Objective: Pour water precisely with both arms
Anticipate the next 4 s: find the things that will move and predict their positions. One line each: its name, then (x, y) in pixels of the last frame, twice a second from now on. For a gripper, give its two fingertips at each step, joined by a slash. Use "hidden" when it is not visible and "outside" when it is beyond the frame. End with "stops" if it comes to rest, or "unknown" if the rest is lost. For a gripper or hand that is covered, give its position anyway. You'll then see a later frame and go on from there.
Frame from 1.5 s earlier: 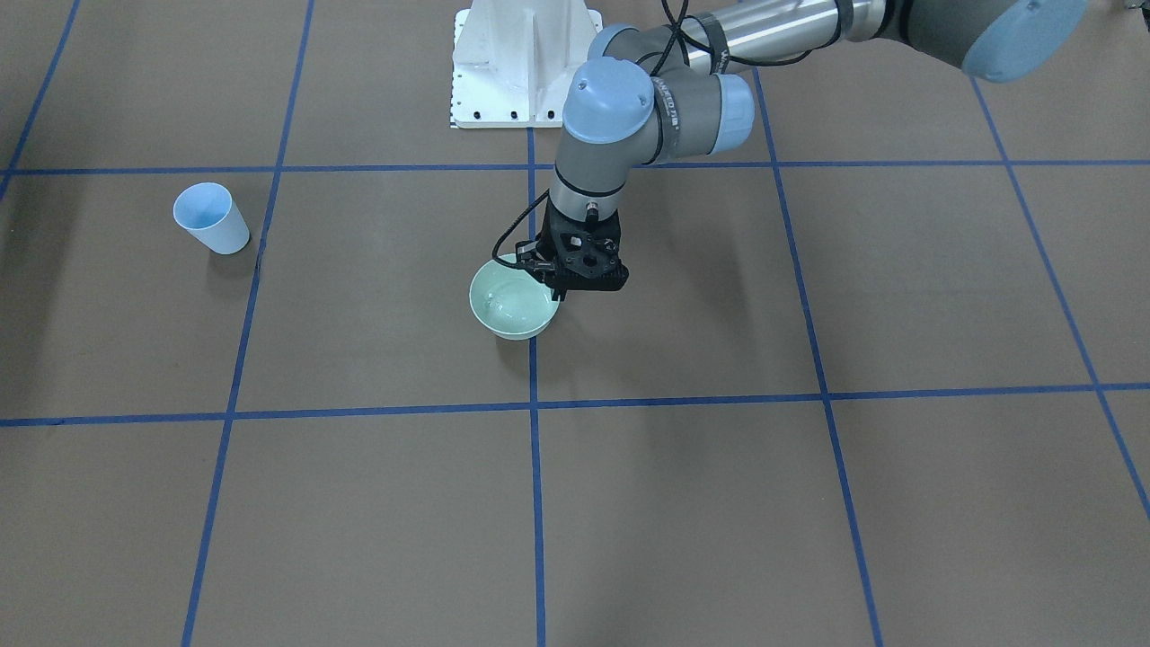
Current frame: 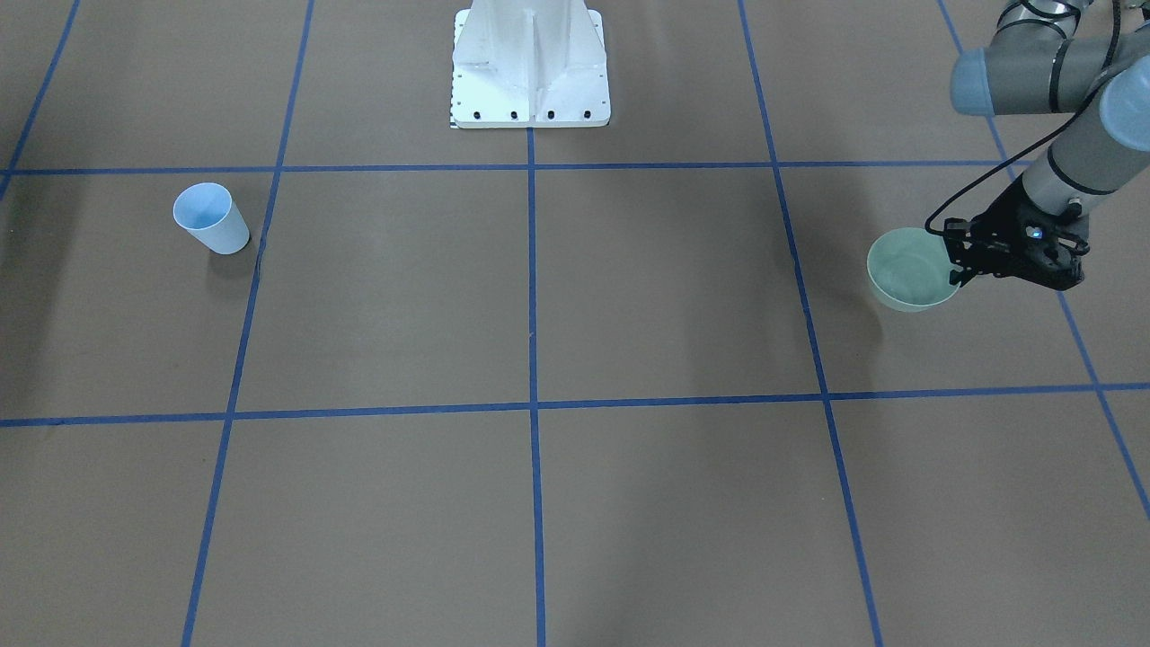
pale green bowl: (911, 271) (923, 280) (936, 289) (948, 298) stops
robot's left gripper: (952, 283)/(951, 282) (981, 302)/(980, 301) (992, 308)/(985, 305) (1081, 318)/(1020, 297) outside/(1133, 283) outside outside outside outside

